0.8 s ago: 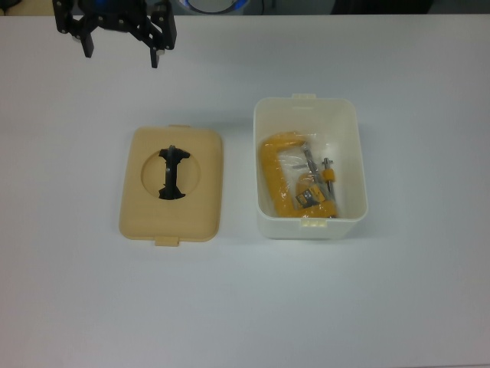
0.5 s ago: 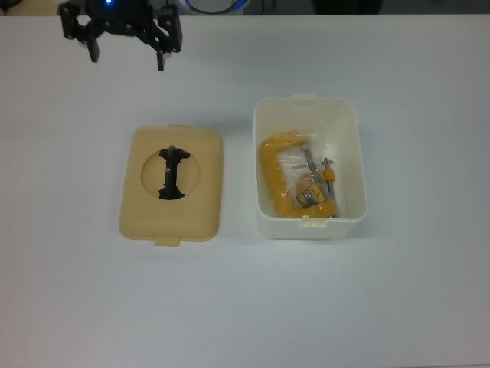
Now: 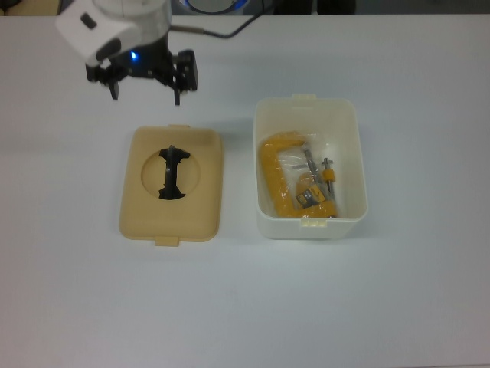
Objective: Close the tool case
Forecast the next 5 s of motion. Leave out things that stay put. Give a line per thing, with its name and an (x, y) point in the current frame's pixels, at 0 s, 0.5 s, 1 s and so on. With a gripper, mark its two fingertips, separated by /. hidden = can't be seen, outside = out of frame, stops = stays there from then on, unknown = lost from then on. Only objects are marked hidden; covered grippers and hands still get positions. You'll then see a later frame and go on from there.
yellow lid with black handle: (171, 184) (171, 184) (171, 184) (171, 184) (171, 184) (171, 184) (165, 178) (164, 146) (195, 126) (254, 129) (301, 141)
gripper: (119, 95)/(175, 101) (127, 130)/(180, 134) (140, 149)/(189, 152) (151, 159)/(198, 163) (156, 160)/(192, 164) (164, 163)/(176, 164) (164, 163)/(169, 164) (161, 116)/(167, 116) (183, 95)/(189, 95) (247, 94)/(254, 94) (306, 110)/(312, 110)

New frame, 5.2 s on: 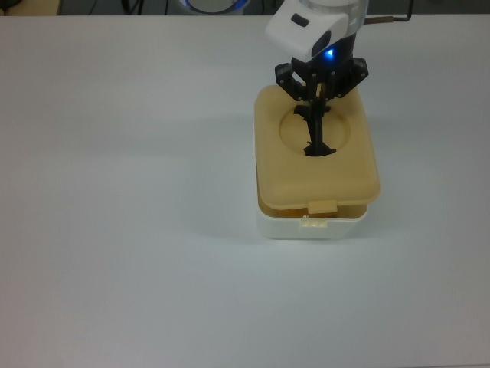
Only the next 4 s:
yellow lid with black handle: (316, 146) (307, 152) stops
gripper: (312, 114)/(318, 113) (304, 122)/(316, 121) (289, 119)/(331, 118) (254, 99)/(309, 101) (170, 72)/(227, 77) (113, 58)/(171, 64) (103, 56)/(162, 62) stops

